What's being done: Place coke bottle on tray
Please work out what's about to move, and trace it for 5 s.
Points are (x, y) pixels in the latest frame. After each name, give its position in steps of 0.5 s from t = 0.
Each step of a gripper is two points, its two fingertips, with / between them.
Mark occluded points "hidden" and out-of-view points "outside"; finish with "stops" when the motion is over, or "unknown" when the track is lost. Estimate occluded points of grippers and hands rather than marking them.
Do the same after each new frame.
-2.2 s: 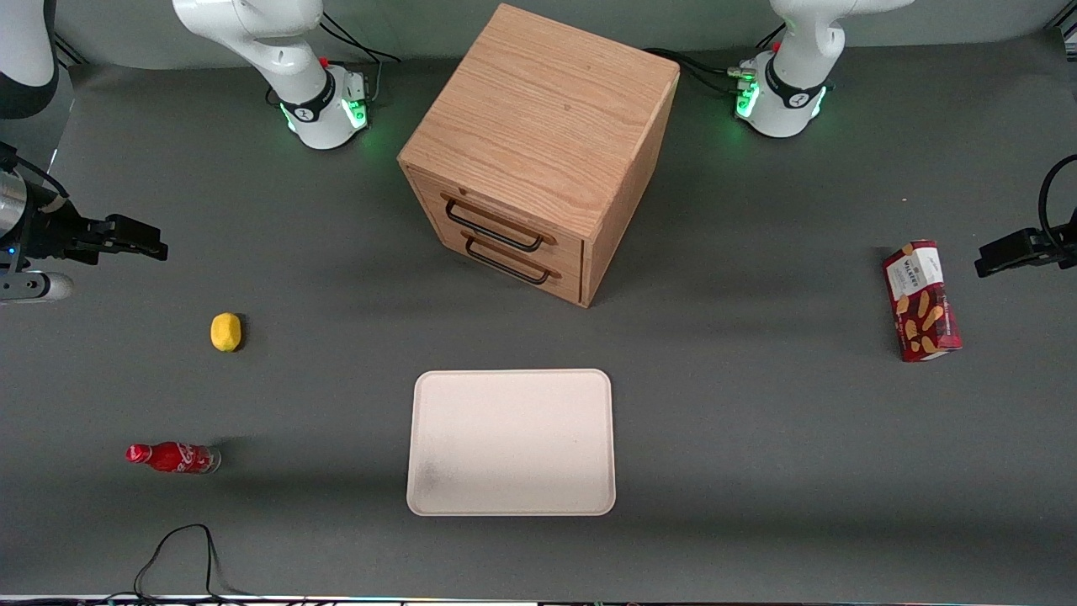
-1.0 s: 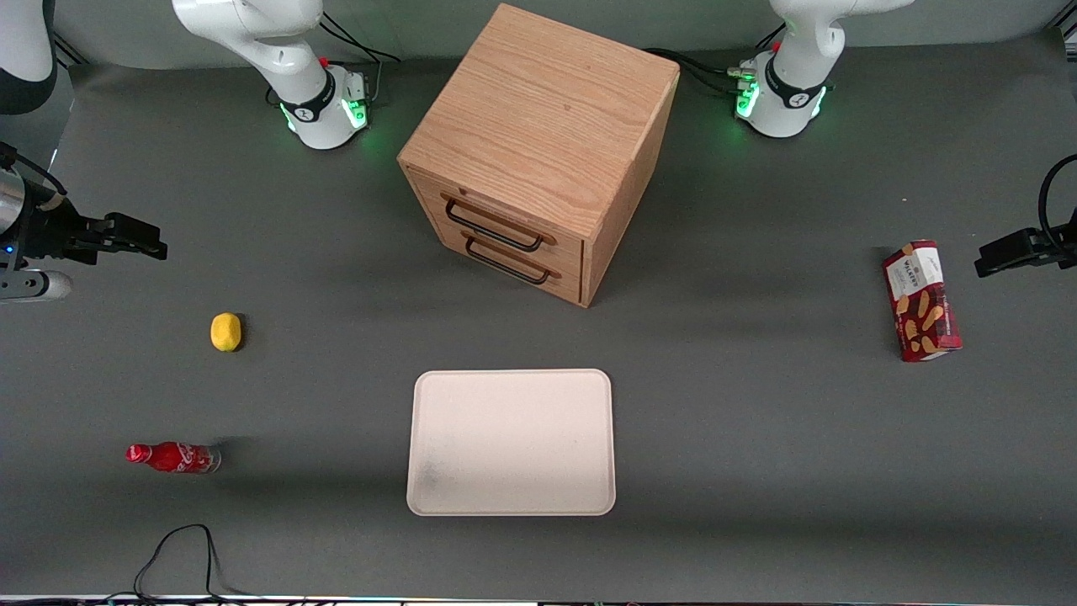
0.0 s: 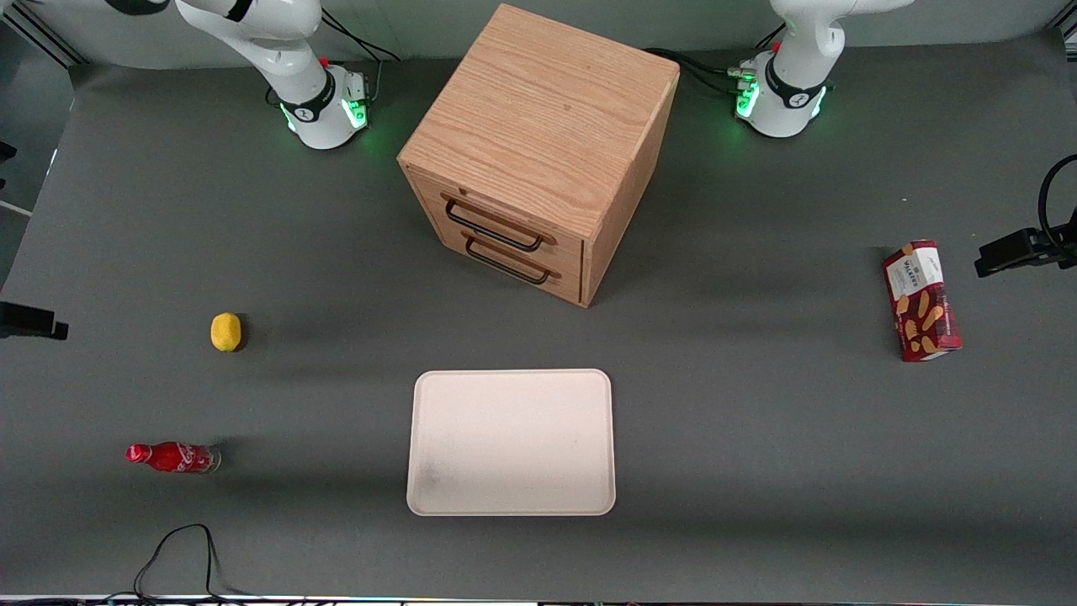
red coke bottle: (177, 456) (177, 456) (177, 456) (177, 456) (177, 456) (177, 456) (177, 456) (177, 454) (130, 415) (77, 366) (115, 349)
gripper: (0, 338)/(66, 332) outside/(66, 376) (61, 424)/(118, 410) (104, 448)/(156, 435) (127, 456)/(177, 444) (128, 456)/(174, 445) (143, 453)/(162, 448) (144, 451)/(161, 447) (111, 425)/(130, 421) (25, 345)/(49, 340) (62, 335)/(86, 332)

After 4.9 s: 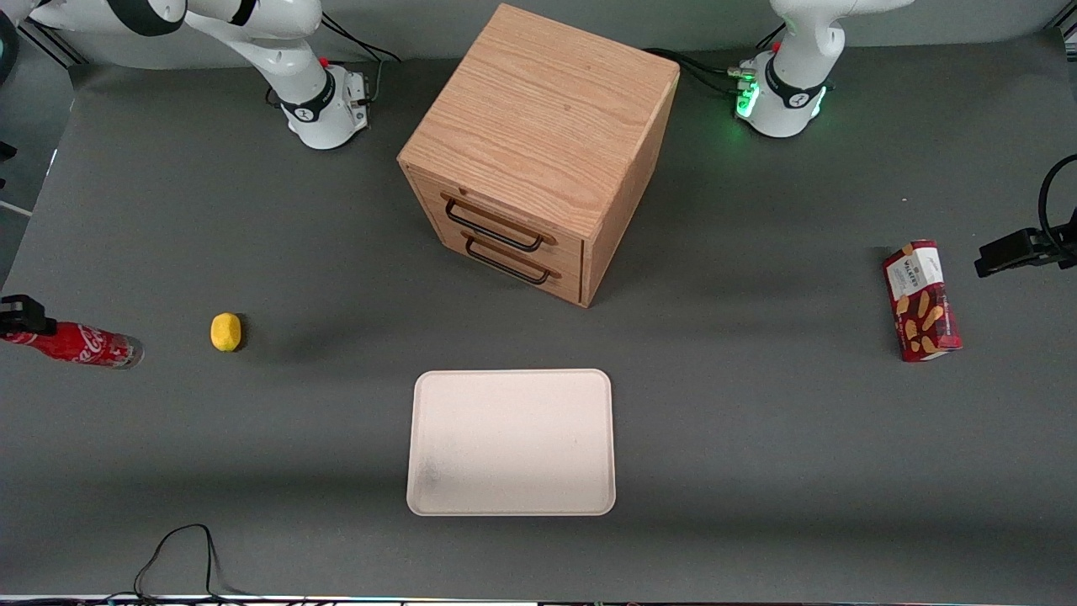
red coke bottle: (77, 343) (213, 364) (312, 399) (408, 434) (430, 459) stops
gripper: (34, 333)/(58, 329) (179, 353)/(200, 353) (301, 373)/(321, 374) (393, 416)/(411, 418) (407, 443)/(424, 446) (405, 446)/(422, 449) (389, 450)/(432, 456) (376, 441)/(427, 449) (293, 401)/(349, 407) (186, 315)/(244, 313) (141, 271)/(202, 268)

